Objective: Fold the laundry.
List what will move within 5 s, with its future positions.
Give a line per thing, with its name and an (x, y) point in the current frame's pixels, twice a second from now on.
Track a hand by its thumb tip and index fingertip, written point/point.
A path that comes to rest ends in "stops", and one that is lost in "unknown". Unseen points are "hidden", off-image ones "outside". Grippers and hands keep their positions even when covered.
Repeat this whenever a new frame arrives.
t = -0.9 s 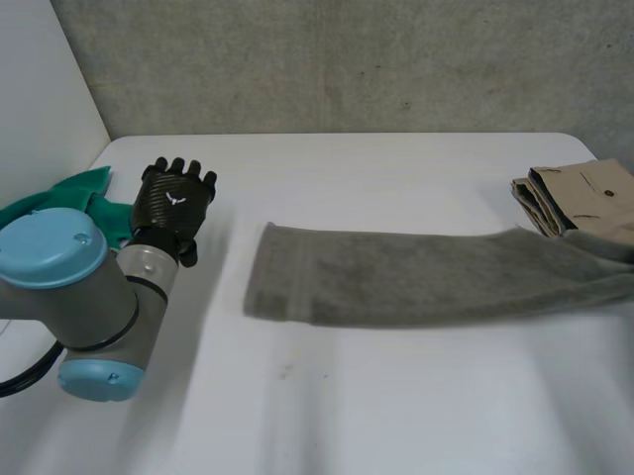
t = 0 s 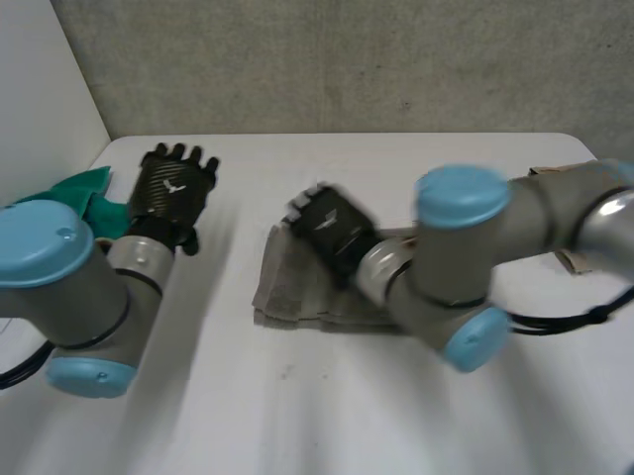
gray towel: (363, 280) (363, 280) (350, 273) (354, 282) (350, 285) (346, 285) (345, 285) (360, 268) (429, 230) (568, 108) (593, 168)
left robot hand: (190, 251)/(214, 160) (286, 275)/(312, 190) (236, 264)/(259, 170) (318, 275)/(339, 181) (310, 324)/(327, 241) (310, 254)/(354, 158) (311, 241)/(366, 142) (312, 246)/(366, 147) (312, 248)/(365, 148) (316, 241)/(369, 138) (319, 247)/(372, 143)
right robot hand: (338, 285)/(285, 222) (451, 328)/(436, 280) (322, 280)/(297, 247) (381, 283)/(362, 209) (396, 313)/(373, 240) (382, 336)/(353, 249) (363, 344)/(333, 259) (373, 309)/(349, 245) (451, 255)/(430, 204) (600, 135)/(587, 77) outside

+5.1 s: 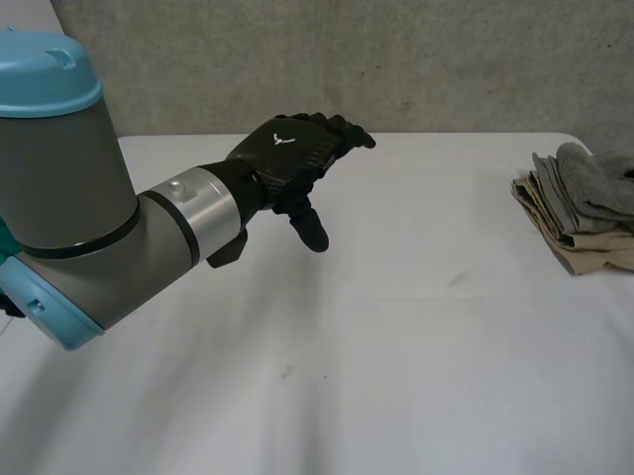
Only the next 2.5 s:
green cloth: (67, 224) hidden (71, 227) (194, 226) (313, 276) (313, 276)
left robot hand: (320, 248)/(372, 144) (281, 200)/(317, 90) (71, 231)/(87, 196) (263, 228)/(282, 168) (269, 263)/(296, 168) (239, 292)/(264, 228)
right robot hand: outside (626, 145)/(614, 59) (446, 300)/(408, 219) (477, 294)/(445, 210) (481, 299)/(447, 214) (443, 326)/(410, 264)

